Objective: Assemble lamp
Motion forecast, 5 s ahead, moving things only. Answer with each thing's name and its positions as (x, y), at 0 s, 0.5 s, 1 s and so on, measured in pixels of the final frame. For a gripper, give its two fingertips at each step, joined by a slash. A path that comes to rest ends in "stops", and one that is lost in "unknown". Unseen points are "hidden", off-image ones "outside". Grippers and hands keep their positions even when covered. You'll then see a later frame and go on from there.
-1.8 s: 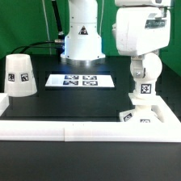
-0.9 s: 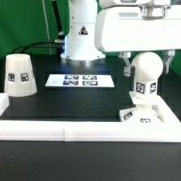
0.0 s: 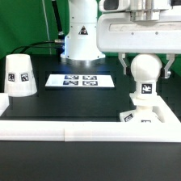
gripper: (132, 75)/(161, 77) (130, 75)/(164, 77) (130, 76)/(166, 74) (134, 77)/(162, 73) (141, 79)/(160, 73) (141, 79)/(153, 73) (140, 78)/(155, 74) (135, 76)/(162, 75) (131, 75)/(162, 77) (135, 75)/(162, 79) (131, 75)/(166, 79)

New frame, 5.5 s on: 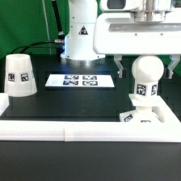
gripper: (127, 77)/(163, 77) (130, 79)/(160, 75) (138, 78)/(157, 73) (139, 78)/(151, 73) (138, 78)/(152, 74) (135, 76)/(161, 75) (133, 76)/(164, 77) (134, 75)/(164, 78) (132, 75)/(167, 78) (130, 66)/(165, 67) (129, 64)/(164, 65)

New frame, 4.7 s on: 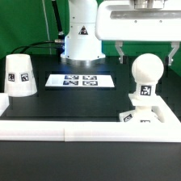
white lamp shade: (20, 76) (20, 76) (20, 76) (20, 76) (20, 76) (20, 76) (20, 76) (20, 76) (20, 76) (20, 76) (27, 73)
gripper: (128, 63)/(164, 64) (129, 64)/(164, 65) (115, 62)/(148, 63) (80, 60)/(110, 60) (75, 61)/(104, 61) (65, 60)/(93, 60) (37, 52)/(64, 51) (22, 53)/(48, 52) (21, 62)/(47, 61) (24, 65)/(45, 64) (33, 65)/(37, 65)

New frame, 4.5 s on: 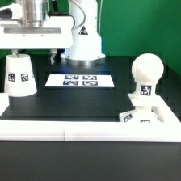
white lamp shade: (20, 76) (27, 73) (34, 70) (43, 66) (64, 52) (64, 53) (93, 36) (111, 26) (121, 22) (141, 17) (151, 40)
gripper: (24, 65)/(45, 64) (33, 65)/(37, 65) (34, 64)/(36, 64) (56, 55)/(58, 55) (77, 41)/(79, 41) (77, 42)/(78, 41) (102, 29)/(104, 29) (127, 11)/(129, 10) (136, 9)/(138, 9) (160, 1)/(162, 0) (170, 24)/(173, 23)

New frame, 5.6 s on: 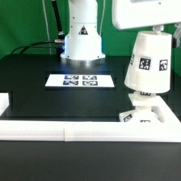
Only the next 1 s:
white lamp base: (143, 113) (143, 113) (133, 113)
white lamp shade: (151, 63) (148, 68) (137, 81)
gripper: (167, 49)/(170, 49) (165, 54)/(168, 53) (152, 52)/(177, 49)

